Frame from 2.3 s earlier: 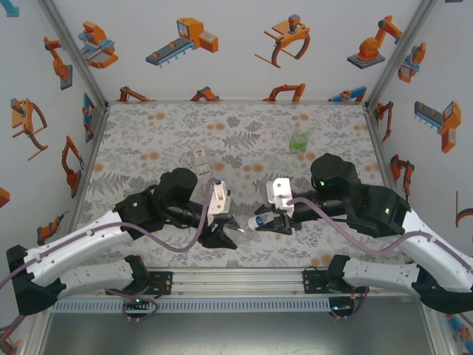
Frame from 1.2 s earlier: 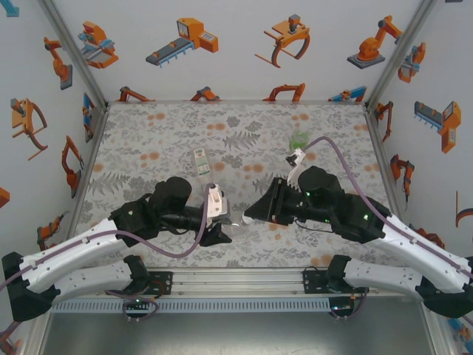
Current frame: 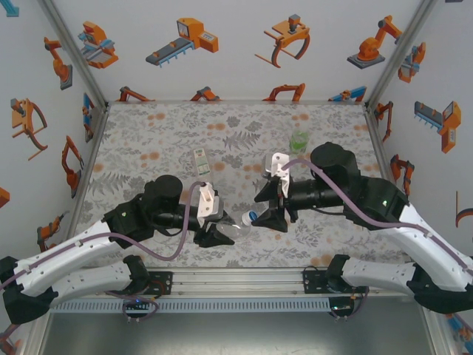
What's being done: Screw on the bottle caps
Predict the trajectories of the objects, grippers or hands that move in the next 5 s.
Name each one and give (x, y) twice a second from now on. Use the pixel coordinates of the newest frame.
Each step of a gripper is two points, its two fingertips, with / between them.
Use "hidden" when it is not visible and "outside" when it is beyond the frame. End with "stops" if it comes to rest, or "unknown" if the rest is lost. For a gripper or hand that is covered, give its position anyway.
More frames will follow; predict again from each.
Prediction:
clear plastic bottle: (234, 226) (232, 227) (231, 225) (230, 222) (242, 213) (265, 166) (271, 142) stops
blue and white cap: (250, 217) (249, 219) (246, 216) (244, 213) (257, 198) hidden hidden (276, 130) (276, 130) hidden hidden
robot's left gripper: (239, 221)/(237, 237) (238, 222)/(236, 238) (236, 222)/(235, 238) (233, 218)/(234, 233) (220, 200)/(227, 222) (185, 200)/(202, 215) (182, 209)/(200, 217) (184, 209)/(203, 217) (184, 206)/(203, 214) (170, 202)/(190, 204) (165, 207)/(185, 208)
robot's right gripper: (248, 213)/(250, 193) (246, 220)/(245, 205) (243, 215)/(243, 204) (245, 195)/(251, 196) (258, 180)/(265, 183) (266, 132)/(274, 131) (267, 113)/(274, 112) (266, 117)/(274, 115) (264, 112)/(278, 110) (229, 120)/(243, 116) (197, 158)/(213, 155)

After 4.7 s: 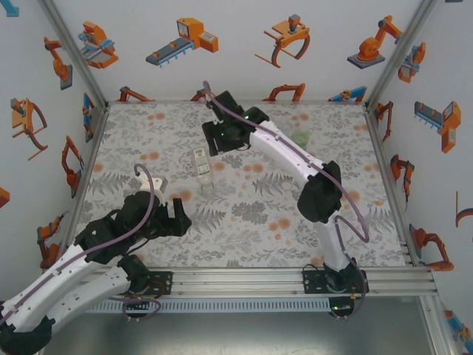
clear bottle with green label: (203, 171) (204, 171) (212, 175) (246, 196) (259, 211) (261, 208) (259, 207) (256, 206) (255, 205) (244, 199) (229, 192)
robot's left gripper: (166, 206)/(186, 208) (165, 208)/(185, 209) (165, 209)/(185, 210) (179, 201)/(197, 205) (225, 202)/(233, 219) (242, 207)/(251, 225) (237, 205)/(249, 223) (246, 215)/(254, 228) (247, 215)/(254, 227) (231, 203)/(240, 213) (220, 198)/(230, 207)
robot's right gripper: (209, 141)/(223, 137) (193, 163)/(209, 160) (202, 173)/(215, 170) (241, 202)/(248, 189) (261, 228)/(255, 214) (260, 229)/(249, 220) (258, 228)/(247, 219) (255, 228)/(244, 219) (254, 228)/(243, 220) (256, 225)/(247, 211) (279, 185)/(292, 166)

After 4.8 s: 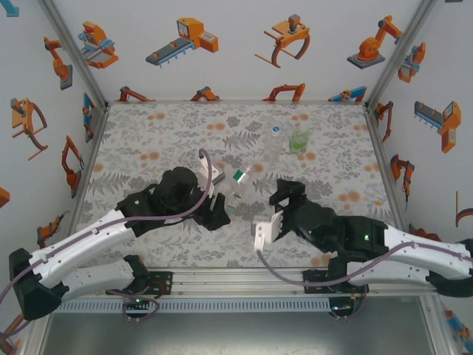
clear bottle with green label: (231, 192) (225, 192) (223, 192) (224, 192) (224, 193) (221, 193) (220, 192) stops
robot's left gripper: (223, 199)/(233, 208) (218, 198)/(228, 208) (216, 199)/(225, 209) (217, 199)/(226, 209) (217, 200)/(226, 209) (213, 200)/(223, 209) (212, 199)/(222, 208) stops
robot's right gripper: (265, 210)/(266, 190) (287, 176)/(306, 167) (285, 179)/(301, 182) (281, 168)/(293, 171) (283, 172)/(293, 174) stops

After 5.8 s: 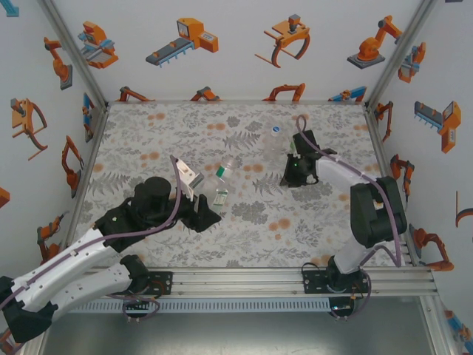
clear bottle with green label: (217, 189) (210, 188) (208, 189) (207, 189) (205, 191) (203, 192) (203, 192) (203, 192) (208, 196) (213, 211) (217, 219)
translucent white cap: (285, 184) (253, 200) (245, 207) (246, 209) (246, 209) (246, 209) (246, 209) (245, 210) (248, 204) (258, 206) (261, 209)
robot's left gripper: (210, 196)/(220, 205) (205, 194)/(215, 203) (203, 196)/(213, 204) (203, 196)/(213, 205) (201, 198)/(210, 207) (198, 198)/(208, 207) (199, 199)/(208, 207) (199, 199)/(209, 207) (204, 201)/(213, 211) (209, 212)/(215, 227) (214, 217)/(215, 235)
robot's right gripper: (283, 174)/(287, 175) (243, 188)/(247, 190) (246, 196)/(252, 200) (255, 192)/(265, 195) (239, 197)/(252, 196) (239, 200)/(251, 199) (238, 199)/(249, 198) (239, 199)/(248, 198) (241, 191)/(251, 188) (251, 192)/(259, 184) (256, 209)/(257, 194)

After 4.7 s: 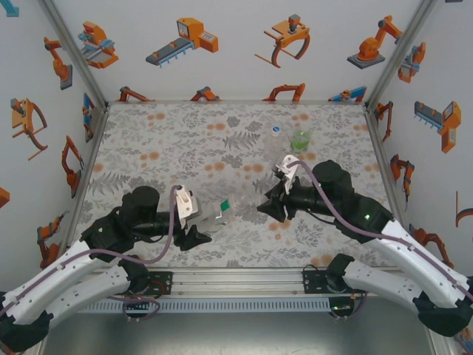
clear bottle with green label: (214, 217) (218, 220) (220, 222) (221, 223) (223, 223) (224, 225) (224, 225) (224, 226) (223, 225) stops
translucent white cap: (262, 207) (261, 210) (260, 211) (259, 210) (257, 212) (257, 215) (256, 217) (256, 218) (252, 216) stops
robot's left gripper: (211, 214)/(214, 231) (216, 218)/(216, 237) (216, 219)/(215, 238) (217, 220)/(217, 238) (218, 221)/(218, 239) (220, 222)/(218, 240) (220, 225)/(218, 243) (220, 225)/(218, 243) (218, 223)/(217, 241) (216, 223)/(216, 240) (221, 218)/(220, 236)
robot's right gripper: (255, 197)/(261, 187) (256, 212)/(256, 197) (257, 210)/(258, 195) (255, 211)/(254, 196) (253, 216)/(251, 201) (251, 218)/(249, 203) (250, 224)/(247, 208) (249, 219)/(248, 205) (246, 201)/(252, 197) (250, 196)/(258, 202) (257, 188)/(269, 183)

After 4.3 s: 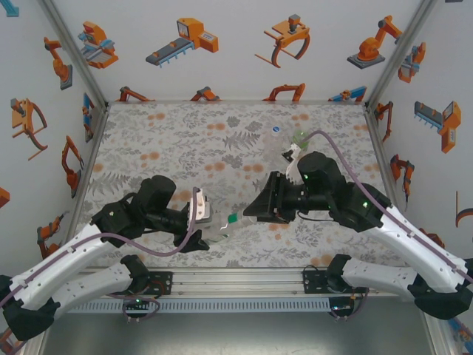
robot's right gripper: (248, 198)/(256, 203) (253, 188)/(265, 191) (254, 202)/(260, 185) (252, 222)/(247, 197) (251, 222)/(246, 201) (248, 216)/(247, 202) (246, 196)/(253, 199) (250, 187)/(261, 194) (255, 203)/(261, 184) (244, 215)/(242, 192) (244, 215)/(241, 197)

